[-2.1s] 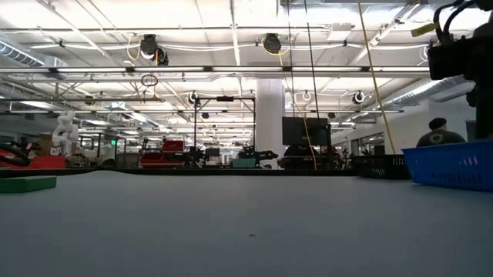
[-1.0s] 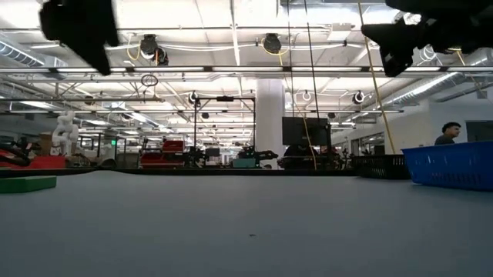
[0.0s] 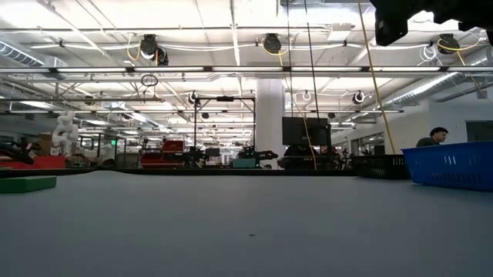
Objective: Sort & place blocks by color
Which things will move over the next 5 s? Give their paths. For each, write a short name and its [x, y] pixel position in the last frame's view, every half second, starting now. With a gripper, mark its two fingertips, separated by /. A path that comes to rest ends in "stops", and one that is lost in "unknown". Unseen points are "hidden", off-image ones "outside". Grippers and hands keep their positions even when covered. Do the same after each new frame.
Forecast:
red block: hidden hidden hidden hidden hidden hidden [78, 105] [215, 42] [297, 2] [318, 8] [326, 7]
robot's left gripper: outside outside outside outside outside outside [60, 124]/[38, 117] [230, 37]/[230, 35] outside [310, 2]/[317, 1] outside
robot's right gripper: outside outside outside outside outside outside outside outside/[341, 22] [336, 3]/[323, 46] [332, 6]/[318, 50] outside/[312, 34]

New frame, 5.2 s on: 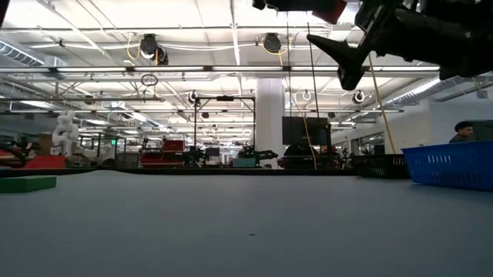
red block: [330, 7] [336, 2] [333, 6] [331, 14] [327, 43] [341, 80] [375, 95] [402, 90] [422, 72] hidden hidden
robot's left gripper: [322, 2]/[328, 3] outside [325, 1]/[331, 2] [323, 6]/[330, 7] [312, 25]/[318, 29] [284, 19]/[290, 28] [279, 20]/[286, 29] [276, 28]/[282, 37] [274, 32]/[281, 40] [275, 31]/[282, 40] [278, 23]/[285, 31]
robot's right gripper: outside/[312, 35] outside/[312, 30] outside/[313, 25] outside/[316, 19] [315, 27]/[310, 43] [323, 56]/[321, 68] [365, 75]/[362, 82] [390, 87]/[388, 93] [410, 63]/[406, 75] [474, 43]/[464, 60] [483, 49]/[472, 74]

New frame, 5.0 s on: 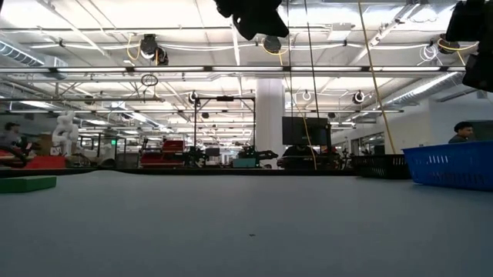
green block: [25, 184] [25, 184] [25, 184] [28, 184] [41, 184] [65, 185] [105, 185] [109, 185] [125, 179] [140, 173] [172, 152]
robot's left gripper: [278, 23]/[285, 31] [267, 17]/[275, 20] [163, 75]/[164, 68] [56, 124]/[64, 123] [4, 172]/[16, 176] [53, 179]/[67, 177] [88, 175]/[104, 168] [104, 175]/[121, 168] [113, 184]/[132, 178] [110, 198]/[125, 195] [179, 157]/[186, 152]
robot's right gripper: [483, 49]/[472, 74] outside/[408, 22] outside/[356, 19] outside/[345, 5] outside outside outside outside outside outside outside

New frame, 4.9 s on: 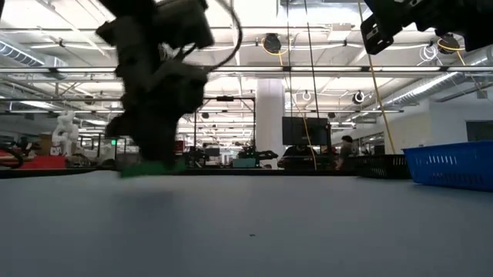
green block: [153, 168] [249, 90] [294, 64] [327, 51] [324, 55] [314, 56] [320, 45] [321, 43] [331, 43] [346, 59] [360, 82]
robot's left gripper: [159, 172]/[167, 168] [262, 81]/[268, 75] [301, 33]/[306, 27] [325, 41]/[331, 35] [322, 45]/[328, 40] [311, 49]/[318, 44] [316, 35]/[324, 29] [317, 34]/[325, 26] [317, 39]/[326, 31] [310, 42]/[318, 37] [272, 33]/[278, 30]
robot's right gripper: outside [370, 2]/[350, 19] [346, 15]/[336, 29] [325, 43]/[323, 54] [325, 46]/[324, 56] [325, 61]/[327, 67] [324, 54]/[326, 61] [317, 56]/[319, 61] [316, 61]/[316, 62] [333, 88]/[334, 87] [358, 92]/[360, 91]

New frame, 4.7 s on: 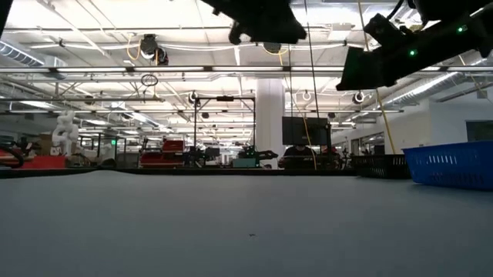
green block: [352, 68] [366, 91] [373, 105] [373, 105] hidden hidden hidden hidden hidden hidden hidden
robot's left gripper: [297, 40]/[305, 36] [257, 47]/[262, 45] [242, 77]/[247, 75] [238, 83]/[243, 81] [256, 64]/[260, 60] [259, 39]/[261, 32] [243, 21]/[244, 13] [226, 7]/outside [187, 24]/[188, 19] [144, 28]/[144, 28] [134, 42]/[134, 42]
robot's right gripper: [339, 83]/[341, 82] [366, 102]/[368, 101] [370, 120]/[376, 119] [359, 121]/[371, 120] [335, 94]/[337, 104] [340, 45]/[331, 61] [348, 26]/[337, 41] [345, 5]/[334, 21] [347, 13]/[346, 14] [374, 21]/[374, 21] [392, 38]/[392, 38]

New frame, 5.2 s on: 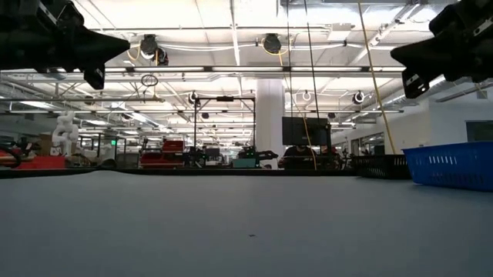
robot's left gripper: [130, 44]/[130, 44] [124, 49]/[124, 49] [124, 55]/[124, 55] [123, 73]/[123, 73] [122, 80]/[121, 79] stops
robot's right gripper: [395, 50]/[395, 50] [399, 51]/[399, 51] [401, 54]/[401, 54] [392, 72]/[392, 72] [390, 77]/[390, 77] [390, 91]/[390, 91] [390, 91]/[390, 91] [388, 83]/[388, 83] [385, 90]/[385, 90] stops

